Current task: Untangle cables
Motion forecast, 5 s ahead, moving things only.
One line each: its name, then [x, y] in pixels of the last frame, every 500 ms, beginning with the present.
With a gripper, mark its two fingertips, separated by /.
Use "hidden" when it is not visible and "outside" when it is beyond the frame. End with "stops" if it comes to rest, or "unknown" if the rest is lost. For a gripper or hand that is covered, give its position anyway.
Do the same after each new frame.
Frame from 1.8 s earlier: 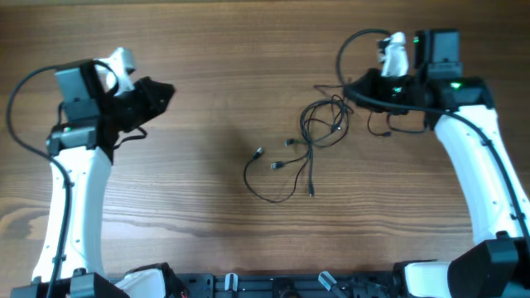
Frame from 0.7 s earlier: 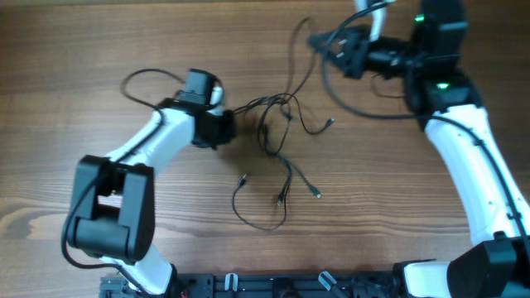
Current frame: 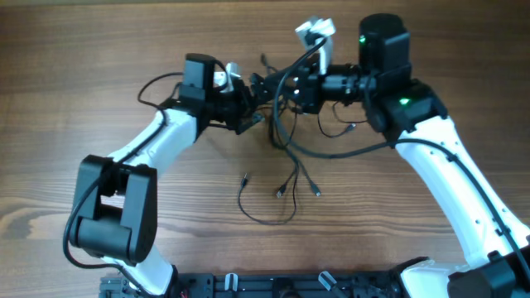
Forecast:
black cable with dark plugs: [288, 129] [257, 124] [234, 120] [241, 120] [248, 119] [262, 119] [265, 121] [267, 123] [268, 123] [275, 121] [295, 116]
long black USB cable: [273, 156] [245, 150] [224, 145] [232, 145] [239, 146] [268, 150] [272, 153] [275, 156] [276, 157] [279, 158] [283, 158]
thin black USB cable: [280, 130] [236, 131] [203, 132] [214, 134] [226, 136] [254, 131] [258, 136] [260, 139] [261, 140] [264, 141] [265, 143]
robot's left gripper: [264, 116]/[283, 92] [223, 116]/[223, 116] [163, 133]/[163, 133] [198, 126]/[198, 126] [205, 125]/[206, 123] [183, 128]/[183, 128] [225, 103]/[228, 102] [238, 100]/[237, 109] [235, 102]/[233, 108] [267, 121]/[268, 122] [257, 127]/[257, 127]
robot's right gripper: [264, 83]/[264, 83] [320, 54]/[320, 54] [403, 51]/[417, 52] [221, 151]/[238, 135] [225, 156]/[225, 156] [273, 113]/[273, 113] [279, 119]/[279, 119] [280, 122]/[280, 122] [280, 122]/[280, 122] [280, 122]/[281, 122] [348, 87]/[348, 87]

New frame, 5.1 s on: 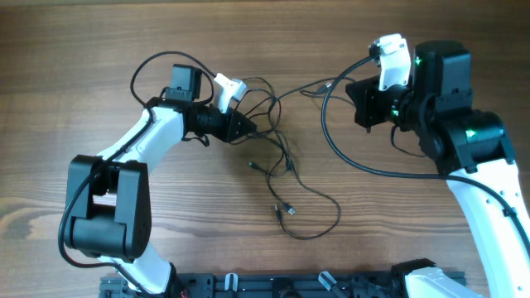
black cable with dark plugs: [300, 114] [399, 104] hidden hidden hidden [527, 175] hidden [527, 175] [527, 175] hidden hidden
long black USB cable: [283, 158] [278, 150] [277, 147] [277, 147] [277, 147] [277, 147] [277, 147] [277, 147] [277, 146] [335, 89] [386, 88]
thin black USB cable: [265, 143] [245, 142] [237, 142] [237, 142] [237, 142] [237, 142] [239, 142] [240, 142] [240, 142] [235, 123] [233, 125]
robot's left gripper: [255, 127]/[255, 127] [179, 126]/[179, 126] [179, 128]/[179, 128] [179, 128]/[179, 128] [179, 128]/[179, 128] [179, 126]/[179, 126] [192, 119]/[192, 119] [182, 138]/[208, 119] [191, 135]/[199, 129] [173, 155]/[173, 155] [162, 163]/[162, 163]
robot's right gripper: [349, 88]/[349, 88] [483, 88]/[483, 88] outside outside outside outside outside [268, 94]/[296, 77] [255, 100]/[256, 100] outside outside

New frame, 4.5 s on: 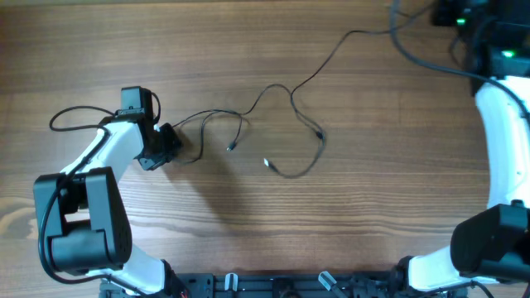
long black USB cable: [335, 89] [386, 88] [437, 87] [471, 74] [494, 52] [487, 55] [472, 64] stops
thin black USB cable: [235, 123] [233, 125] [230, 127] [229, 127] [229, 127] [250, 121] [276, 113] [264, 121] [272, 123] [282, 116] [331, 80]
robot's left gripper: [173, 155]/[173, 155] [162, 163]/[162, 163] [160, 164]/[162, 163] [161, 160]/[164, 157] [161, 160]/[164, 157] [187, 144]/[188, 143] [254, 128]/[273, 120] [157, 167]/[187, 142] [181, 137]/[200, 107] stops
robot's right gripper: outside outside [492, 57]/[515, 60] [454, 98]/[477, 128] [507, 37]/[507, 37] [483, 30]/[500, 63] [325, 82]/[359, 93] [266, 103]/[299, 96] [259, 121]/[277, 98] [266, 107]/[267, 106] outside

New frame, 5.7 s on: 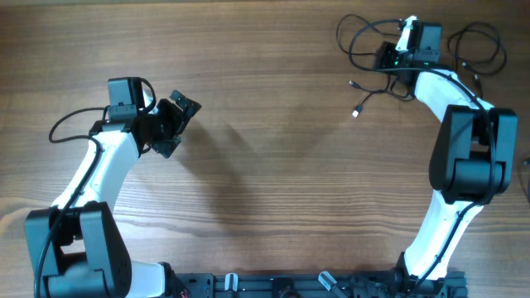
robot's right gripper: [376, 52]/[396, 57] outside [461, 104]/[527, 106] outside outside [409, 135]/[461, 128] [395, 144]/[433, 153] [394, 152]/[430, 163] [403, 146]/[441, 156] [397, 149]/[442, 153] [393, 151]/[442, 151]

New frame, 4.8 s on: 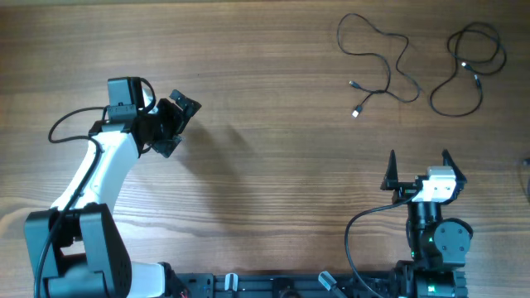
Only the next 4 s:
robot's left gripper: [181, 136]/[200, 106] [181, 136]/[200, 106] [164, 132]/[192, 108] [159, 178]/[198, 181] [164, 157]/[204, 163] [149, 156]/[192, 160] stops

